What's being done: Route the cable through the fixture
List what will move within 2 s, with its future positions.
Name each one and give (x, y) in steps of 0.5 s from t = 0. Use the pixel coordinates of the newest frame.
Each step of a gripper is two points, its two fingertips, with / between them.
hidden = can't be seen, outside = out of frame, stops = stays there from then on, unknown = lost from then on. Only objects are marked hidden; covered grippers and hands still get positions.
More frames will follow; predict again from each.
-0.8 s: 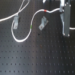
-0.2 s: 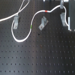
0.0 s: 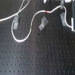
white cable: (32, 21) (32, 21) (34, 22) (34, 22) (32, 22)
robot gripper: (62, 9)/(61, 8) (63, 9)/(62, 8) (66, 9)/(65, 8) (66, 10)/(65, 8) (63, 11)/(62, 10)

